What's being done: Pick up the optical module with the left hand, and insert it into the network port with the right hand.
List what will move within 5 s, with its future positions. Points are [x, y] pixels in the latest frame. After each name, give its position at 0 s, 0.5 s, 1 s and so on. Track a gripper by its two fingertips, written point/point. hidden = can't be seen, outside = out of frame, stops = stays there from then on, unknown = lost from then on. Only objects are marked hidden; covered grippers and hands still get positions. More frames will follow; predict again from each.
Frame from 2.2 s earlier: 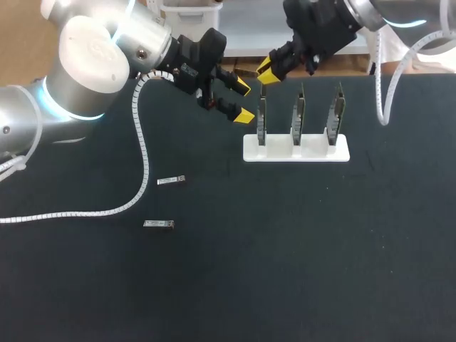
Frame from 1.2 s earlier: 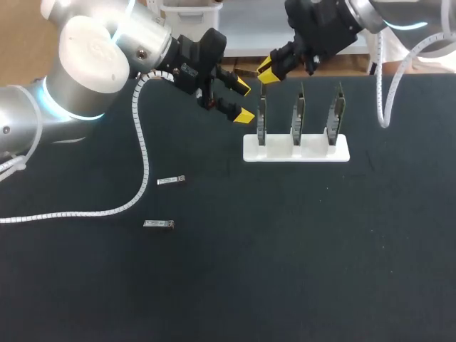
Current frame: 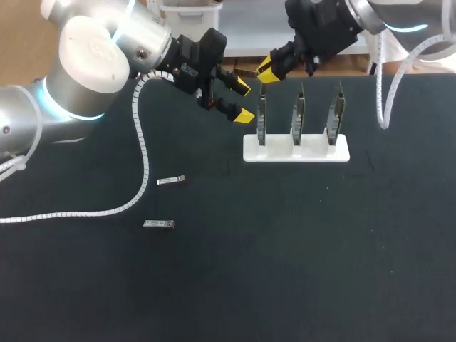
silver optical module: [263, 80] [263, 82] [263, 84] [263, 86] [263, 88] [263, 93] [262, 98] stops
robot's right gripper: [261, 77]/[261, 72] [262, 79]/[261, 74] [262, 82]/[262, 77] [262, 84]/[262, 79] [263, 86]/[262, 81] [264, 88]/[264, 73] [287, 80]/[285, 60] [290, 81]/[286, 60] [286, 79]/[285, 73] [277, 76]/[277, 76] [267, 80]/[267, 80]

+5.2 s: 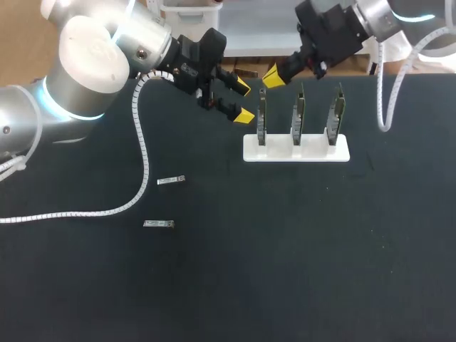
robot's left gripper: [247, 93]/[250, 117] [247, 93]/[250, 117] [247, 93]/[250, 117] [247, 93]/[250, 117] [247, 93]/[250, 117] [247, 93]/[250, 117] [247, 93]/[250, 117] [247, 93]/[250, 117] [247, 93]/[250, 117] [247, 93]/[250, 117] [247, 76]/[250, 103]
robot's right gripper: [266, 82]/[266, 82] [261, 84]/[261, 84] [259, 84]/[259, 84] [260, 85]/[260, 85] [259, 86]/[259, 86] [272, 68]/[272, 68] [312, 74]/[312, 74] [322, 82]/[322, 81] [317, 84]/[317, 84] [318, 89]/[315, 77] [320, 95]/[314, 72]

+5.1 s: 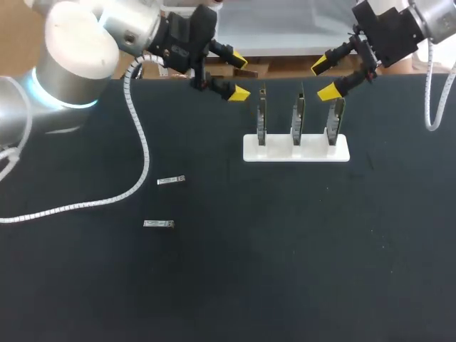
robot's left gripper: [245, 67]/[247, 95] [198, 78]/[202, 108] [158, 128]/[167, 159] [165, 133]/[171, 163] [163, 146]/[166, 174] [164, 156]/[168, 184] [160, 161]/[164, 189] [160, 162]/[163, 191] [161, 165]/[164, 195] [160, 167]/[164, 197] [161, 171]/[165, 200]

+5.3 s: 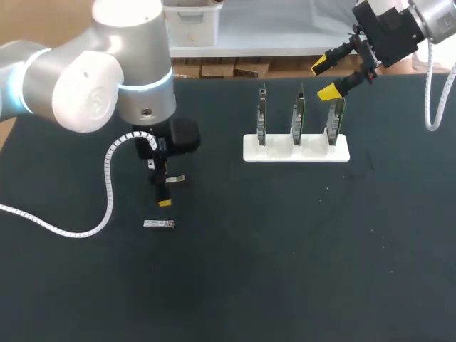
silver optical module: [171, 180] [171, 180] [171, 180] [172, 181] [178, 171] [190, 146] [215, 81] [225, 64] [236, 47] [255, 41] [278, 46]
robot's left gripper: [162, 174]/[165, 203] [162, 174]/[165, 203] [163, 175]/[166, 204] [166, 180]/[168, 197] [167, 186]/[167, 191] [184, 151]/[185, 155] [217, 75]/[219, 79] [227, 50]/[228, 53] [227, 51]/[228, 55] [264, 44]/[264, 47] [279, 50]/[280, 54]

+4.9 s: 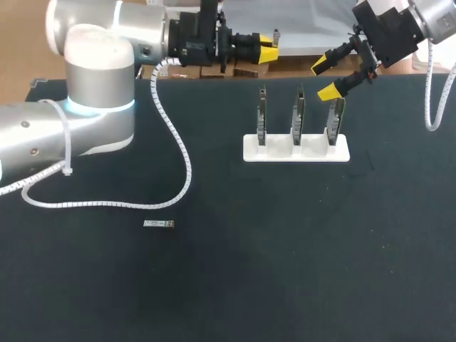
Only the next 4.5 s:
silver optical module: [275, 43] [290, 56] [301, 66] [303, 70] stops
robot's left gripper: [277, 48]/[277, 52] [293, 62]/[293, 65] [303, 71]/[303, 75] [303, 76]/[303, 79] [306, 76]/[306, 80] stops
robot's right gripper: [320, 95]/[314, 72] [320, 95]/[314, 72] [320, 95]/[314, 72] [320, 95]/[314, 72] [320, 95]/[314, 72] [320, 95]/[314, 72] [320, 93]/[315, 69] [331, 75]/[327, 51] [319, 80]/[315, 53] [309, 78]/[307, 51]

